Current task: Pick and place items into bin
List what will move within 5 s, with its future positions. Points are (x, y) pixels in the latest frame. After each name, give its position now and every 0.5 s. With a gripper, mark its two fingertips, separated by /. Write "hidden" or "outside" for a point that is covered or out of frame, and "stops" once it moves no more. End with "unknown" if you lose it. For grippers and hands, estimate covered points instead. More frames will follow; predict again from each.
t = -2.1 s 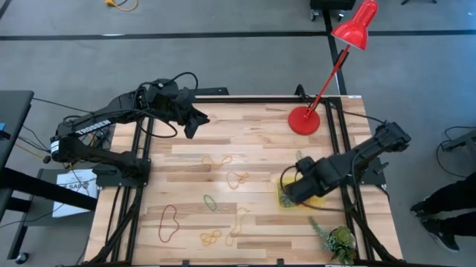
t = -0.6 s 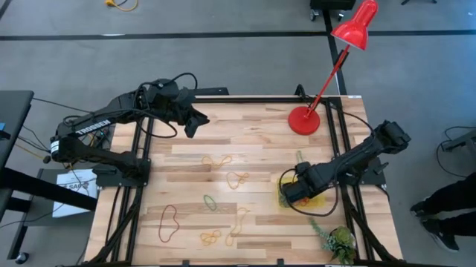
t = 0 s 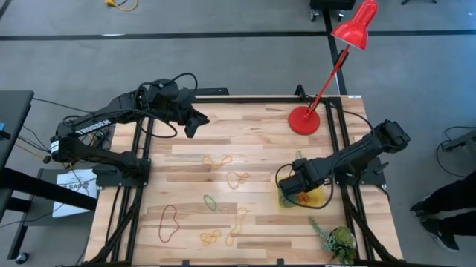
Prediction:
red rubber band: (169, 223) (169, 223) (169, 223) (169, 223) (169, 223) (169, 223) (169, 224) (169, 225) (175, 218) (198, 183) (213, 158)
robot's left gripper: (207, 118)/(209, 121) (191, 142)/(192, 145) (170, 175)/(170, 180) (162, 194)/(165, 198) (166, 197)/(169, 200) (164, 203)/(166, 207) (164, 203)/(166, 207) (166, 204)/(168, 207) (179, 204)/(179, 204) (200, 176)/(200, 176) (210, 146)/(210, 146)
robot's right gripper: (301, 187)/(305, 186) (291, 181)/(295, 179) (262, 147)/(265, 144) (257, 139)/(260, 137) (257, 140)/(259, 137) (257, 138)/(260, 135) (257, 137)/(260, 134) (256, 137)/(259, 134) (254, 136)/(257, 133) (234, 149)/(235, 145) (230, 150)/(229, 145)

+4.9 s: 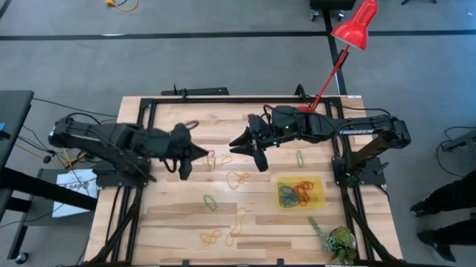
red rubber band: (211, 159) (222, 151) (218, 147) (219, 149) (217, 145) (219, 144) (220, 154) (221, 154) (220, 150) (227, 147) (259, 150)
robot's left gripper: (209, 152)/(209, 152) (218, 141)/(218, 141) (220, 142)/(220, 142) (221, 139)/(221, 139) (221, 139)/(221, 139) (220, 139)/(220, 139) (217, 141)/(217, 141) (217, 141)/(217, 141) (217, 140)/(217, 140) (216, 139)/(217, 142) (213, 138)/(215, 143)
robot's right gripper: (230, 150)/(230, 146) (222, 150)/(222, 145) (218, 143)/(218, 139) (218, 142)/(218, 141) (218, 143)/(218, 143) (223, 146)/(224, 142) (223, 144)/(224, 140) (220, 142)/(221, 137) (220, 144)/(220, 143) (225, 148)/(225, 148) (263, 164)/(263, 164)

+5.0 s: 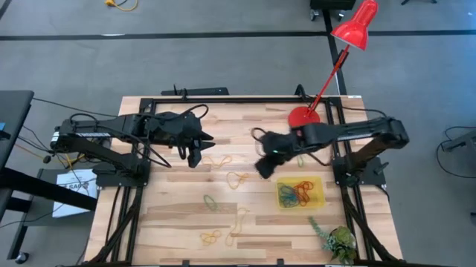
red rubber band: (259, 150) (297, 195) (303, 199) (299, 196) (297, 195) stops
robot's right gripper: (263, 164)/(263, 164) (309, 179)/(309, 179) (306, 192)/(306, 192) (302, 192)/(303, 192) (299, 193)/(304, 191) (301, 199)/(309, 197) (302, 193)/(309, 191) (298, 170)/(304, 167) (298, 159)/(303, 157) stops

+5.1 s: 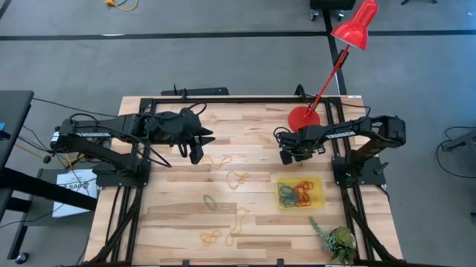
light green rubber band: (300, 159) hidden (307, 188) (313, 193) stops
robot's left gripper: (213, 133)/(215, 138) (213, 133)/(215, 138) (213, 133)/(215, 138) (213, 134)/(215, 139) (213, 134)/(215, 139) (213, 135)/(215, 139) (200, 154)/(201, 159) (206, 179)/(206, 183) (211, 196)/(210, 200) stops
robot's right gripper: (301, 158)/(301, 158) (304, 159)/(304, 159) (316, 183)/(316, 183) (317, 191)/(317, 191) (318, 191)/(319, 190) (314, 192)/(318, 191) (286, 179)/(289, 177) (260, 156)/(263, 154) (256, 155)/(258, 152) (250, 154)/(253, 151) (241, 151)/(243, 149)

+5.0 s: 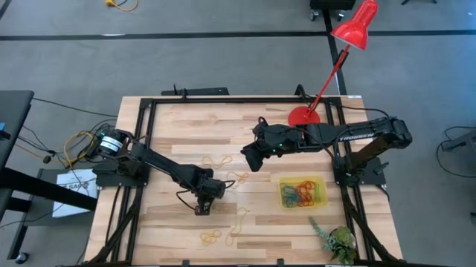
green rubber band: (210, 202) hidden (214, 202) (214, 202) (213, 202) (212, 202) hidden (226, 159) (227, 152) (228, 143) (229, 138)
robot's left gripper: (209, 198)/(209, 199) (215, 186)/(215, 186) (211, 189)/(211, 191) (209, 192)/(208, 199) (211, 193)/(209, 200) (208, 195)/(208, 198) (210, 193)/(210, 193) (221, 159)/(221, 159) (230, 140)/(230, 140) (230, 135)/(230, 135) (227, 134)/(228, 136)
robot's right gripper: (241, 151)/(243, 149) (241, 149)/(243, 146) (241, 145)/(243, 143) (241, 145)/(243, 143) (241, 145)/(243, 143) (241, 145)/(243, 143) (241, 145)/(243, 143) (239, 157)/(241, 155) (228, 152)/(230, 150) (226, 148)/(227, 148) (229, 147)/(229, 147)

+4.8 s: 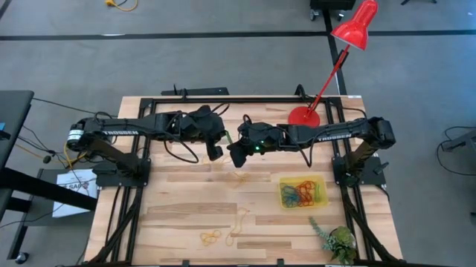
green rubber band: (229, 138) hidden hidden hidden hidden hidden hidden (315, 195) stops
yellow rubber band: (216, 162) (216, 162) (216, 162) (216, 162) (216, 162) (216, 162) (216, 162) (216, 162) hidden (219, 161) (225, 152)
robot's left gripper: (227, 133)/(227, 133) (227, 134)/(229, 140) (218, 131)/(220, 138) (219, 131)/(222, 137) (221, 132)/(223, 138) (221, 132)/(223, 138) (216, 145)/(218, 151) (214, 162)/(215, 167) (218, 164)/(219, 170) (218, 165)/(218, 166) (230, 150)/(230, 150)
robot's right gripper: (227, 148)/(227, 148) (235, 148)/(235, 148) (279, 166)/(279, 166) (309, 193)/(309, 193) (311, 196)/(311, 196) (314, 200)/(317, 200) (305, 201)/(311, 200) (284, 175)/(289, 175) (272, 171)/(277, 170) (272, 171)/(277, 170) (258, 161)/(262, 160)

